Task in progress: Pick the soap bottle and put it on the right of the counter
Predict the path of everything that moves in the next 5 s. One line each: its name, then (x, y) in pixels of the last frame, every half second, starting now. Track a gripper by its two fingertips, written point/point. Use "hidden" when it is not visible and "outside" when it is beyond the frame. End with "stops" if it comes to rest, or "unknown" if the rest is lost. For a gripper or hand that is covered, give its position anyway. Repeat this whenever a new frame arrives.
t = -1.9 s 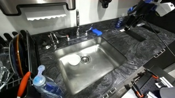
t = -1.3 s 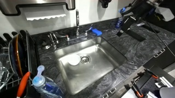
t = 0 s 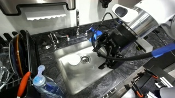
blue dish soap bottle with flip cap: (50, 88) (50, 88) (50, 88) (50, 88) (50, 88) (51, 87) (54, 86) (57, 85) (56, 85) (54, 86) (51, 86)
black two-finger gripper: (100, 68)/(95, 51) (96, 72)/(92, 54) (92, 75)/(89, 57) (86, 80)/(85, 60) (77, 86)/(78, 66) (69, 91)/(71, 71) (63, 94)/(66, 75) (57, 96)/(61, 78) (54, 94)/(59, 78) (53, 91)/(57, 80) (50, 89)/(54, 81)

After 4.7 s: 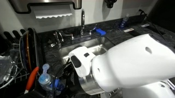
blue dish soap bottle with flip cap: (53, 87) (51, 85) (55, 77) (70, 68) (86, 59) (99, 51) (107, 44) (110, 40) (113, 39) (118, 38) (124, 37)
black two-finger gripper: (52, 90)/(56, 81) (50, 88)/(53, 81) (54, 80)/(57, 74) (69, 71)/(72, 65) (85, 61)/(87, 56) (100, 52)/(100, 48) (109, 45)/(109, 41) (112, 41)/(111, 37) (114, 40)/(113, 36) (119, 39)/(118, 35) (125, 37)/(123, 35)

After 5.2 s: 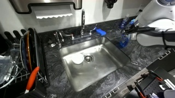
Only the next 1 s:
black two-finger gripper: (128, 37)/(125, 34) (131, 36)/(128, 33) (134, 36)/(126, 32)

